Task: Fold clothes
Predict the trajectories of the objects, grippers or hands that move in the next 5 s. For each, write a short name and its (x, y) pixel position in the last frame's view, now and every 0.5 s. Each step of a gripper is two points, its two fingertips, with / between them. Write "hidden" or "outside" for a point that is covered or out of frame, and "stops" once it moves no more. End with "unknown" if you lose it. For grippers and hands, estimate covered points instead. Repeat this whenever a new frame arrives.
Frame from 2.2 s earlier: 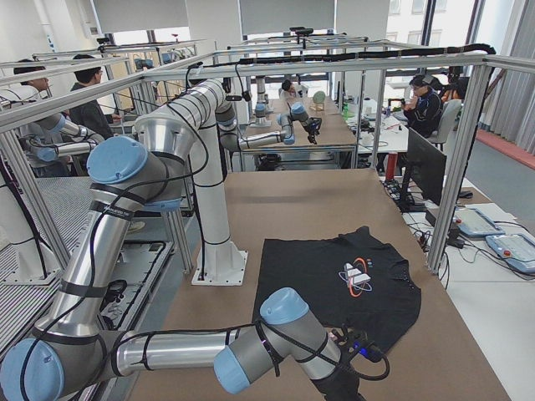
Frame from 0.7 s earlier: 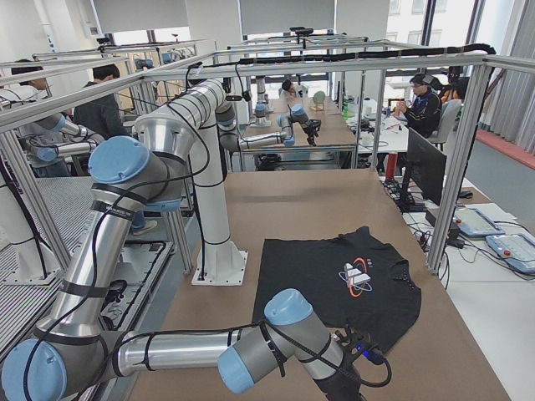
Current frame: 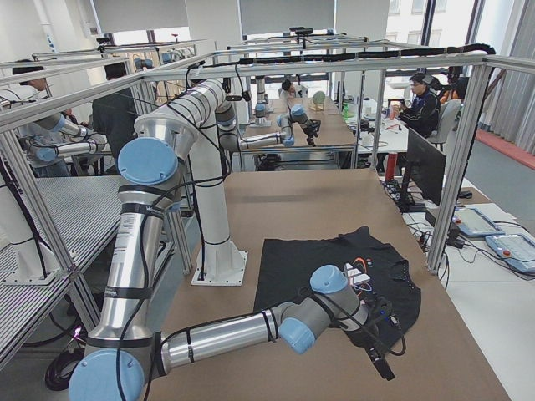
left gripper: (388, 380)/(394, 377) (386, 363)/(391, 359) (383, 353)/(388, 350) (380, 355)/(385, 353) (380, 347)/(385, 345) (380, 339)/(385, 338) (380, 315)/(384, 313) (378, 297)/(382, 295) (372, 294)/(375, 291) (363, 300)/(367, 296) (355, 306)/(358, 302)

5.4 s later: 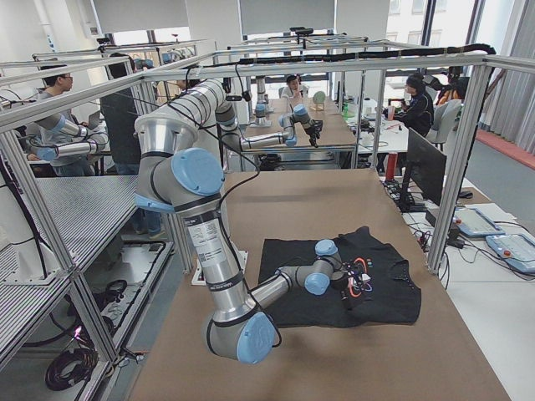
left gripper: (348, 311)/(351, 307) (332, 310)/(335, 306) (320, 306)/(323, 303) (319, 304)/(322, 301) stops
right gripper: (313, 147)/(318, 147) (315, 148)/(319, 147) (318, 151)/(322, 150) (336, 173)/(339, 172) (349, 194)/(352, 193) (357, 212)/(360, 211) (360, 223)/(364, 221) (361, 225)/(364, 224) stops

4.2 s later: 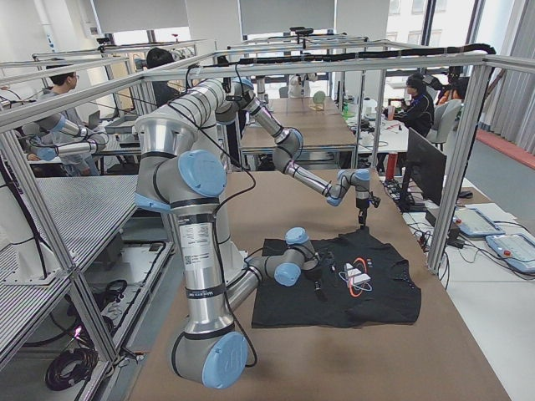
left gripper: (321, 302)/(324, 298) (321, 302)/(324, 298) (321, 302)/(324, 298) (320, 302)/(323, 298) (319, 302)/(323, 298) (319, 303)/(322, 299) (318, 304)/(322, 301) (318, 305)/(322, 302) (318, 306)/(322, 302) (318, 306)/(321, 302) (301, 307)/(304, 303)
right gripper: (361, 229)/(364, 228) (362, 229)/(365, 228) (362, 229)/(365, 228) (356, 226)/(359, 226) (350, 224)/(352, 223) (355, 232)/(358, 232) (361, 242)/(364, 241) (362, 247)/(365, 246) (362, 251)/(366, 250) (360, 250)/(363, 248) (343, 242)/(346, 241)

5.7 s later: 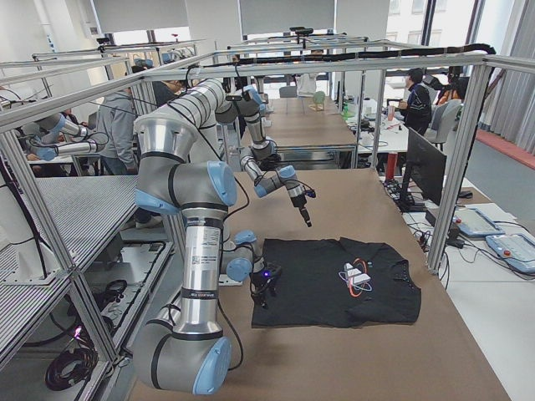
left gripper: (264, 309)/(267, 305) (256, 319)/(259, 315) (250, 324)/(253, 321) (251, 320)/(254, 317) (252, 316)/(254, 314) (252, 315)/(254, 314) (252, 315)/(254, 314) (252, 315)/(254, 313) (252, 315)/(254, 313) (252, 315)/(254, 313) (258, 309)/(261, 307)
right gripper: (308, 227)/(311, 226) (308, 227)/(311, 225) (304, 227)/(309, 226) (295, 229)/(298, 228) (285, 232)/(289, 231) (278, 235)/(281, 234) (270, 238)/(274, 237) (263, 241)/(267, 240) (263, 239)/(266, 238) (263, 237)/(266, 236) (270, 233)/(272, 232)

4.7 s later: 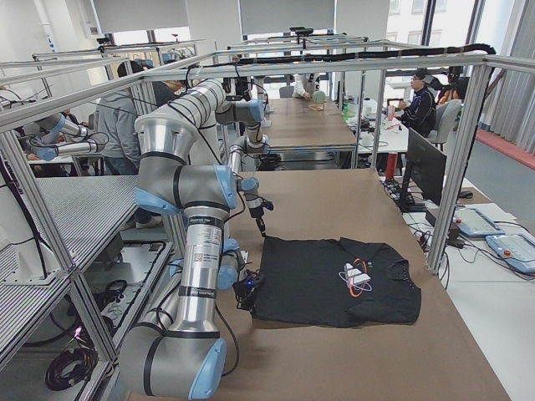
black printed T-shirt: (334, 282) (336, 282) (337, 282) (339, 282) (349, 282) (358, 282) (362, 282) (365, 282) stops
left gripper: (252, 315)/(254, 313) (261, 306)/(264, 305) (270, 297)/(273, 296) (282, 289)/(286, 288) (313, 290)/(316, 290) (343, 292)/(346, 291) (363, 299)/(366, 299) (379, 308)/(382, 307) (386, 317)/(389, 315) (375, 319)/(378, 317) (360, 321)/(364, 318)
right gripper: (263, 236)/(266, 236) (273, 231)/(275, 230) (282, 226)/(284, 225) (292, 221)/(295, 220) (311, 214)/(314, 213) (329, 208)/(332, 207) (349, 216)/(352, 214) (367, 224)/(370, 223) (373, 229)/(376, 227) stops

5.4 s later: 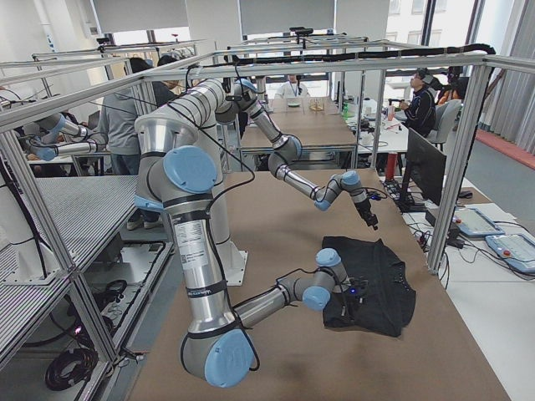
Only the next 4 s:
black printed T-shirt: (367, 286) (367, 286) (367, 286) (367, 286) (362, 286) (334, 291) (303, 296) (297, 297) (297, 297)
left gripper: (349, 322)/(354, 319) (340, 323)/(344, 320) (331, 324)/(334, 321) (321, 325)/(325, 322) (308, 314)/(312, 312) (280, 300)/(283, 298) (250, 286)/(252, 284) (248, 285)/(252, 282) (255, 286)/(259, 283)
right gripper: (374, 231)/(378, 228) (374, 231)/(378, 229) (374, 232)/(378, 229) (374, 232)/(378, 230) (374, 232)/(378, 230) (374, 233)/(378, 230) (374, 233)/(379, 230) (359, 233)/(364, 231) (340, 233)/(344, 231)

